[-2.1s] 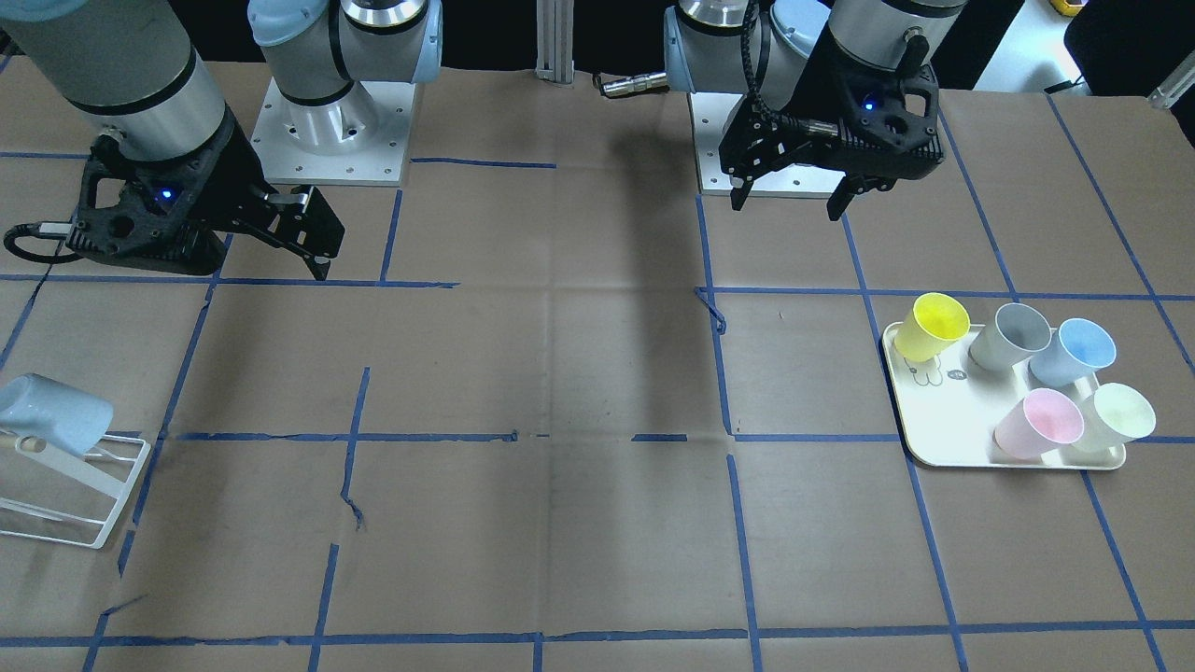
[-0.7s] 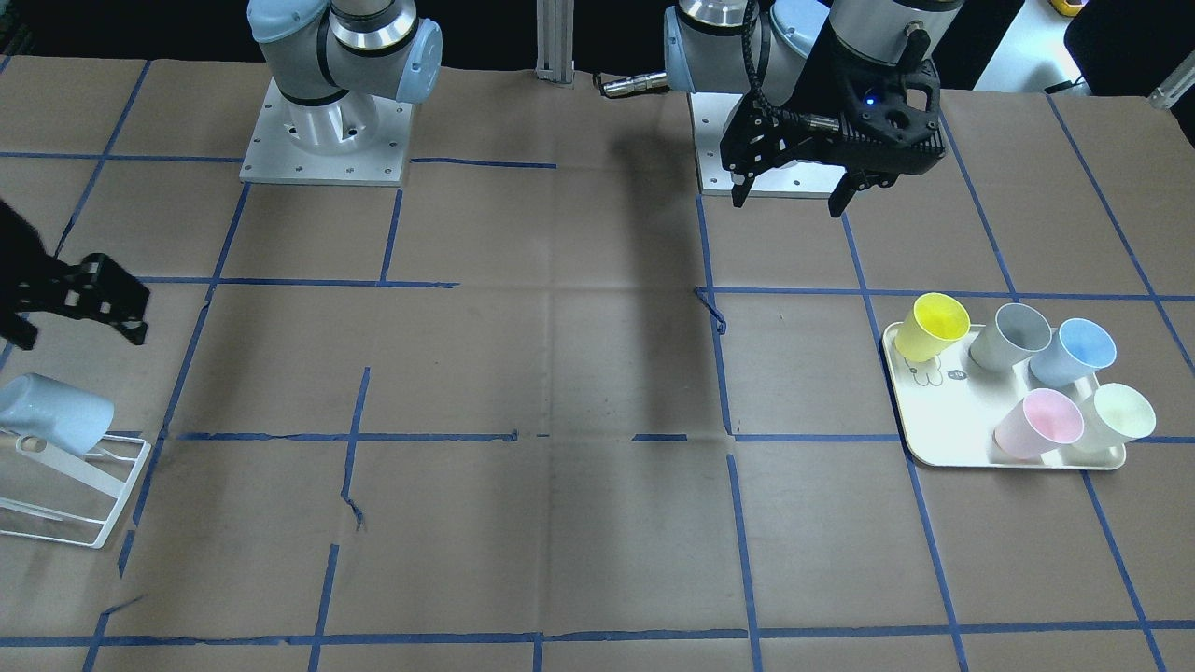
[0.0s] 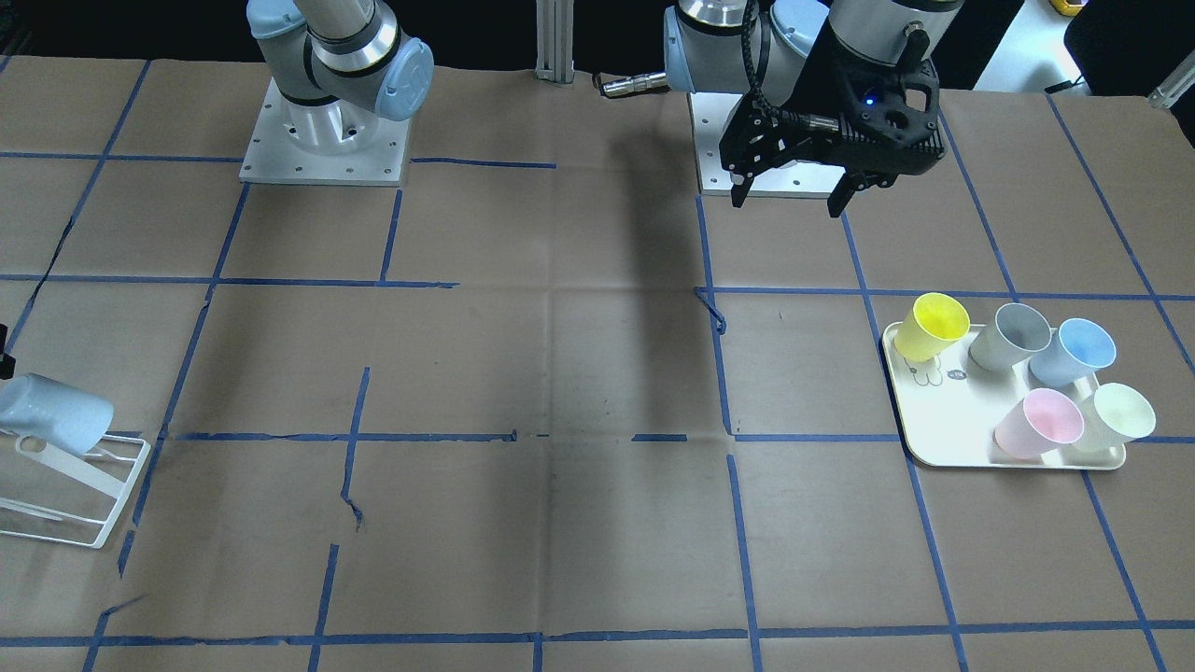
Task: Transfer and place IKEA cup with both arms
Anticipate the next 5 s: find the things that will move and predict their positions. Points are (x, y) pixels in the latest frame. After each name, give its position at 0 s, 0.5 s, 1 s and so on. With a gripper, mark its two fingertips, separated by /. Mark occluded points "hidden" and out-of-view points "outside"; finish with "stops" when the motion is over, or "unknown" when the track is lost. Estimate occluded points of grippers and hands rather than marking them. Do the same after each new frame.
light blue cup: (56, 413) (56, 413) (56, 413) (56, 413) (55, 413) (53, 413) (46, 408) (18, 377) (30, 334) (104, 275) (300, 231)
robot's left gripper: (827, 211)/(740, 202) (827, 212)/(740, 202) (827, 211)/(740, 202) (827, 211)/(740, 202) (827, 212)/(740, 202) (827, 212)/(740, 202) (828, 211)/(741, 201) (840, 206)/(752, 200) (844, 205)/(755, 199) (841, 195)/(756, 186) (831, 183)/(757, 161)
robot's right gripper: (13, 369)/outside (62, 385)/outside (84, 395)/(1, 410) (89, 395)/(8, 411) (84, 393)/(3, 408) (83, 393)/(7, 407) (69, 394)/(8, 405) (34, 369)/outside outside (131, 243)/(81, 271) (318, 202)/(303, 244)

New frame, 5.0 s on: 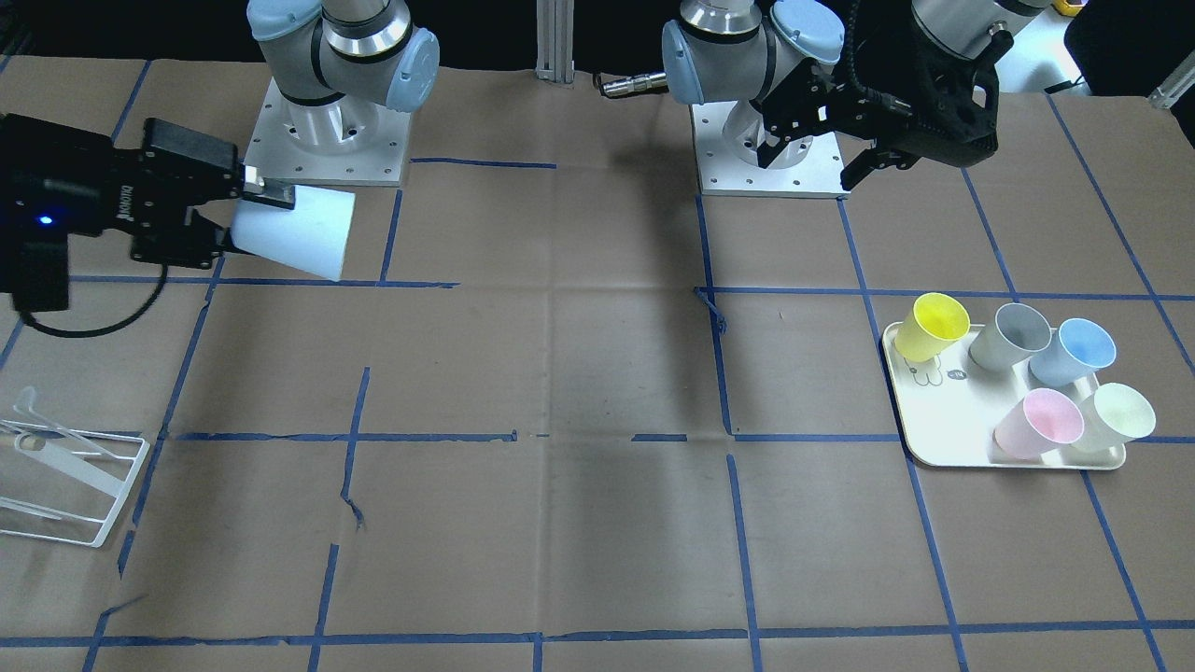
light blue cup: (295, 231) (405, 219) (515, 206) (597, 196) (597, 196) (597, 196) (599, 196) (601, 197) (603, 198) (616, 198) (638, 201)
robot's left gripper: (834, 183)/(759, 162) (758, 169)/(698, 128) (722, 186)/(680, 128) (707, 201)/(680, 132) (699, 204)/(681, 128) (669, 205)/(653, 127) (645, 195)/(629, 122) (629, 179)/(622, 152) (625, 167)/(625, 164) (629, 165)/(628, 163) (659, 172)/(658, 169)
robot's right gripper: (311, 202)/(295, 244) (484, 203)/(480, 245) (581, 174)/(574, 219) (590, 170)/(582, 215) (590, 170)/(582, 215) (590, 170)/(582, 215) (590, 170)/(582, 216) (590, 170)/(582, 215) (584, 160)/(575, 217) (568, 169)/(558, 226) (463, 227)/(438, 276)

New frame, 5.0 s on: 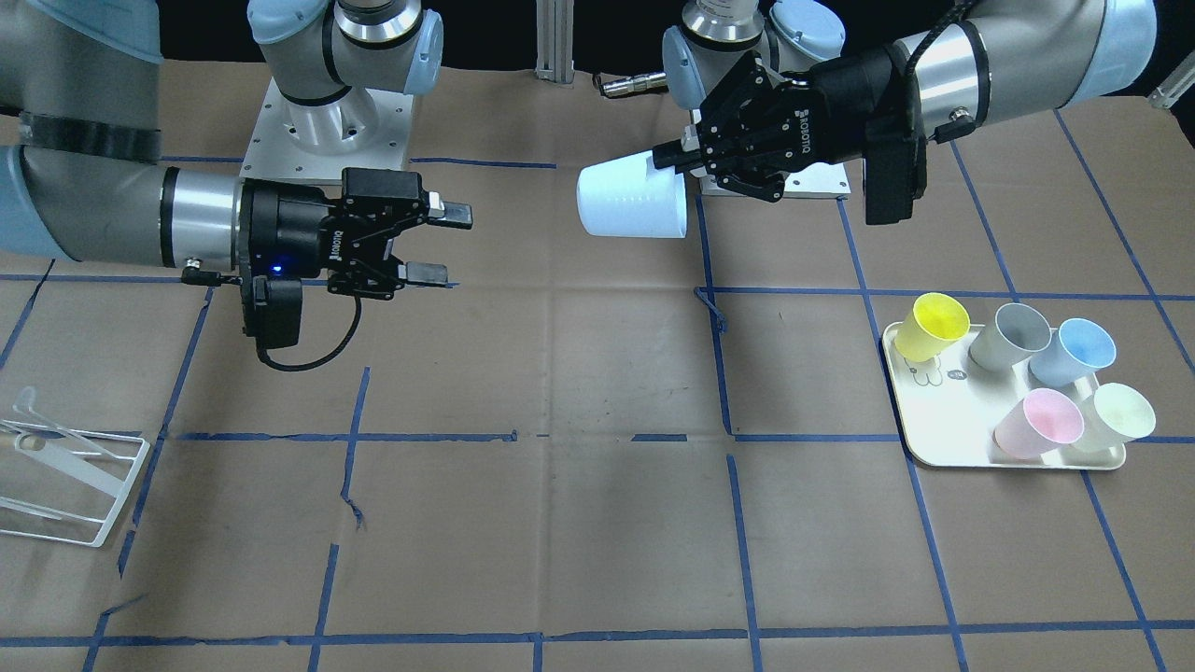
light blue cup: (633, 198) (751, 269) (868, 341) (917, 368) (962, 393) (960, 394) (953, 393) stops
robot's left gripper: (657, 169)/(656, 166) (746, 257)/(744, 255) (848, 324)/(846, 324) (924, 365)/(921, 365) (950, 387)/(948, 387) (946, 393)/(944, 393) (941, 397)/(939, 396) (953, 398)/(921, 397) (982, 392)/(914, 389) (964, 347)/(887, 342) (869, 264)/(781, 265)
robot's right gripper: (467, 224)/(442, 274) (395, 273)/(338, 304) (332, 287)/(240, 296) (299, 290)/(199, 287) (317, 282)/(218, 281) (340, 274)/(242, 276) (339, 264)/(243, 265) (328, 272)/(231, 272) stops

